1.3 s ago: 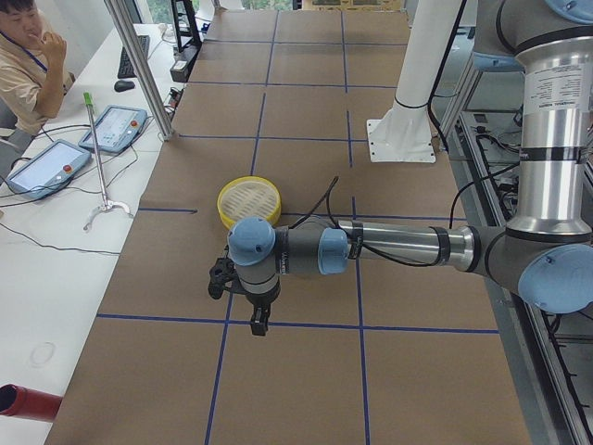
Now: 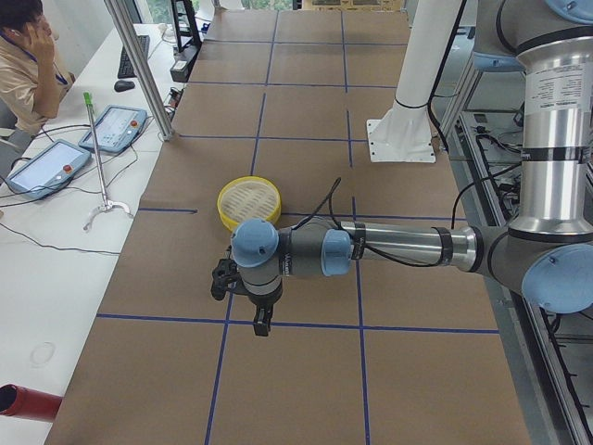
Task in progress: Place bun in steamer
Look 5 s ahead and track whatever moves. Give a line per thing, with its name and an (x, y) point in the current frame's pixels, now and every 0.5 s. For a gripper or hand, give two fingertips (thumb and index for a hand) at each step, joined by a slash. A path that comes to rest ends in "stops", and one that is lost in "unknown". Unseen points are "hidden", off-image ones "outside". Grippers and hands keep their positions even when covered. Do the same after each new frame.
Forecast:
pale round bun: hidden hidden hidden (301, 250) (301, 250) (301, 250) (301, 250) (301, 250) (302, 247) (302, 245) (297, 233)
hand on the left: (22, 37)/(26, 24) (19, 37)/(24, 27) (16, 38)/(22, 30) (13, 38)/(20, 33) (17, 43)/(22, 35) (19, 45)/(23, 36) (20, 45)/(25, 36) stops
robot's left gripper: (266, 329)/(273, 294) (256, 314)/(267, 282) (264, 273)/(274, 247) (284, 253)/(295, 231) (294, 254)/(304, 234) (294, 259)/(304, 240) (295, 261)/(305, 243) (297, 261)/(306, 245) (299, 262)/(307, 247) (300, 257)/(305, 247) (298, 238)/(301, 231)

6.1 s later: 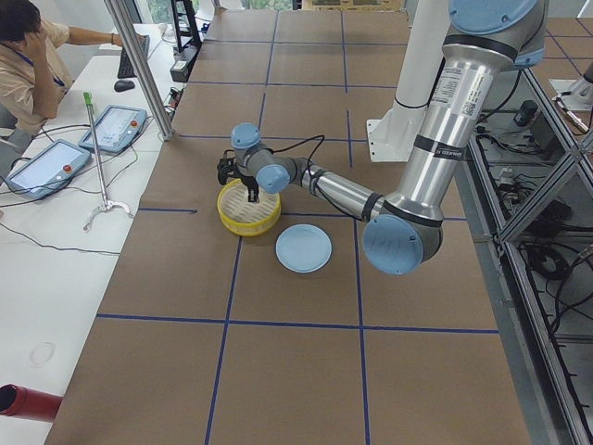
hand on the left: (19, 44)/(25, 32) (23, 41)/(29, 30) (27, 38)/(34, 27) (55, 49)/(61, 41) (96, 67)/(103, 66) (127, 82)/(134, 84) stops
hand on the right: (132, 47)/(142, 44) (110, 54)/(118, 52) (87, 61)/(95, 61) (94, 59)/(101, 60) (117, 54)/(126, 53) (135, 49)/(145, 47) stops
robot's left gripper: (256, 203)/(256, 196) (253, 208)/(253, 201) (258, 209)/(259, 201) (259, 210)/(259, 202) (258, 211)/(259, 200) (247, 208)/(249, 190) (219, 211)/(223, 187) (218, 275)/(226, 245) (234, 335)/(242, 301) (246, 333)/(252, 298) (260, 330)/(267, 296)

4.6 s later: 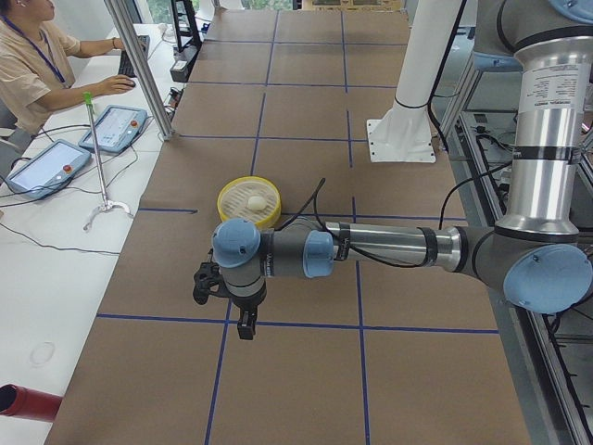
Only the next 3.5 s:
robot's left gripper: (250, 333)/(256, 298) (260, 330)/(267, 295) (262, 329)/(269, 294) (265, 326)/(271, 291) (267, 327)/(272, 292) stops

